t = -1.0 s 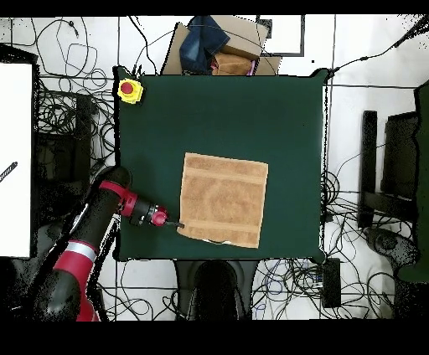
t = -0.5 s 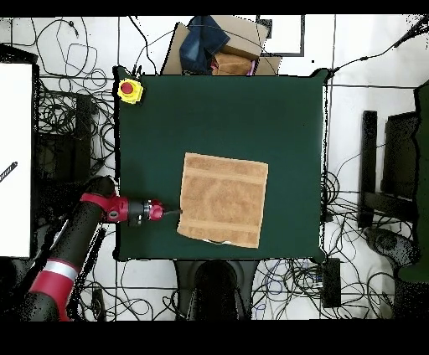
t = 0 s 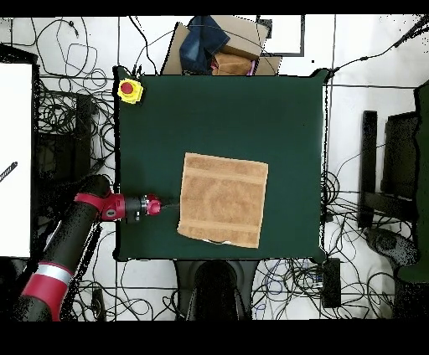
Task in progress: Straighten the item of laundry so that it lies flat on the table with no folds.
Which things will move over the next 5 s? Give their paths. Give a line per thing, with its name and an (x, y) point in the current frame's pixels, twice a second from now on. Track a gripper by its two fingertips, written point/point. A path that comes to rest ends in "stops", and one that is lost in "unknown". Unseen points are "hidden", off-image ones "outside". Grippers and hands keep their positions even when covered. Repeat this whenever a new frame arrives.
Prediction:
gripper: (177, 199)/(179, 202) (180, 201)/(182, 203) (179, 203)/(181, 206) (177, 207)/(180, 211) (175, 204)/(180, 210) (177, 201)/(184, 207) (185, 205)/(193, 212) (194, 210)/(203, 219) (198, 213)/(207, 222) (195, 206)/(205, 215) (190, 207)/(200, 215)

